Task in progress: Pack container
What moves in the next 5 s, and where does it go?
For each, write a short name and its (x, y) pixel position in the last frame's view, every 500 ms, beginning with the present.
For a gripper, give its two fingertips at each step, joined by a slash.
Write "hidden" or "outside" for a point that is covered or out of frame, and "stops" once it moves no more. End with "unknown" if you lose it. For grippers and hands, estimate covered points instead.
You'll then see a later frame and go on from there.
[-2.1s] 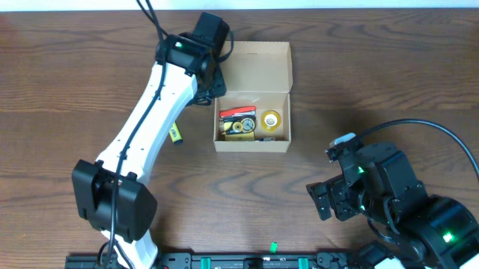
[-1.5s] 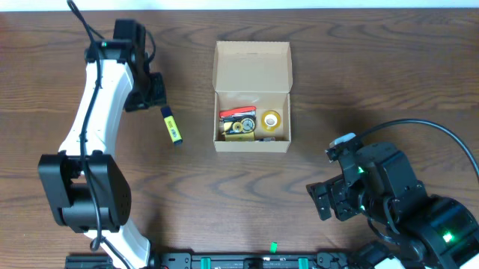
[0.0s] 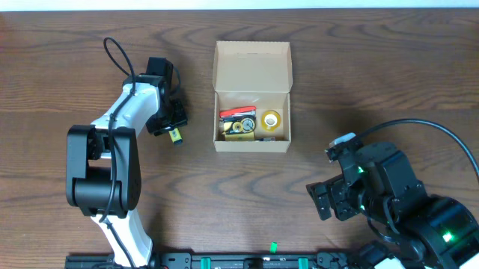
yellow highlighter with dark cap: (171, 125) (171, 128) (178, 126) (203, 110) (228, 94) hidden hidden (253, 105) hidden hidden (252, 111)
robot's left gripper: (167, 128)/(180, 123) (171, 129)/(179, 126) (175, 134)/(180, 130) (176, 103)/(179, 99) (225, 88)/(228, 82) (262, 100)/(264, 94) (254, 108)/(254, 102) (258, 105)/(259, 99) (259, 110)/(261, 96) (259, 105)/(260, 100) (239, 72)/(240, 72)

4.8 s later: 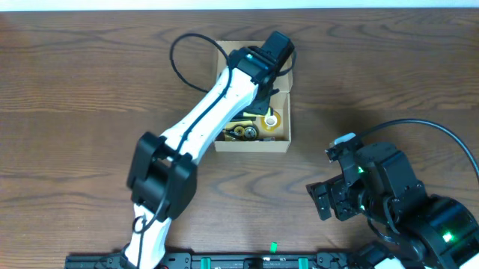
cardboard box with hinged lid: (252, 96) (252, 96) (252, 96) (252, 96) (252, 96) (252, 96) (252, 96) (252, 96) (252, 95) (251, 97) (251, 115)
robot's left gripper: (259, 97)/(259, 97) (165, 58)/(166, 57) (140, 59)/(141, 59) (164, 75)/(164, 75) (168, 67)/(169, 67) (188, 61)/(189, 61) (196, 64)/(196, 64) (208, 63)/(208, 63) (218, 67)/(218, 66) (224, 69)/(224, 69) (213, 66)/(214, 66)
robot's right gripper: (308, 188)/(347, 170) (308, 188)/(347, 170) (308, 188)/(347, 170) (308, 188)/(347, 170) (294, 167)/(333, 148) (295, 108)/(295, 108) (328, 80)/(328, 80) (311, 78)/(311, 78) (290, 71)/(290, 71) (281, 67)/(281, 67) (279, 77)/(279, 77)

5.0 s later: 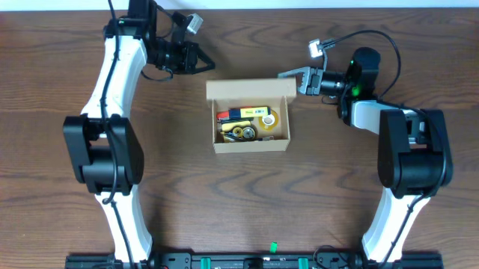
robot's left gripper: (213, 66)/(214, 66) (215, 93)/(215, 93) (206, 92)/(206, 93) (196, 70)/(197, 70) (198, 69)/(199, 70) (214, 75)/(214, 76) (216, 106)/(216, 107) (216, 128)/(216, 129) (214, 137)/(214, 137) (208, 137)/(208, 137) (188, 147)/(188, 148)
robot's right gripper: (279, 77)/(279, 77) (279, 89)/(279, 89) (280, 81)/(280, 81) (277, 56)/(277, 56) outside (290, 28)/(290, 28) (279, 100)/(279, 100) (278, 127)/(278, 127) (277, 131)/(277, 131) (279, 128)/(279, 128) (314, 149)/(314, 149)

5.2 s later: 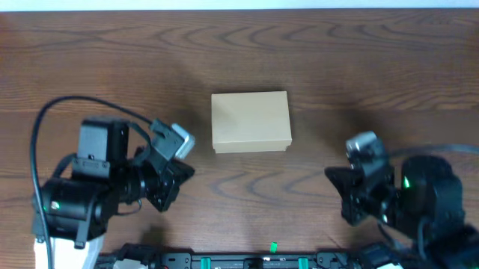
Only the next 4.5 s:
robot's left gripper: (193, 171)/(194, 171) (186, 173)/(212, 199) (185, 173)/(213, 199) (151, 149)/(189, 174) (116, 161)/(157, 162) stops
robot's right gripper: (326, 171)/(326, 171) (310, 197)/(345, 176) (310, 197)/(345, 176) (310, 197)/(345, 177) (310, 197)/(345, 177) (310, 197)/(345, 177) (310, 197)/(345, 177) (310, 197)/(345, 177) (312, 190)/(348, 171) (310, 190)/(344, 175)

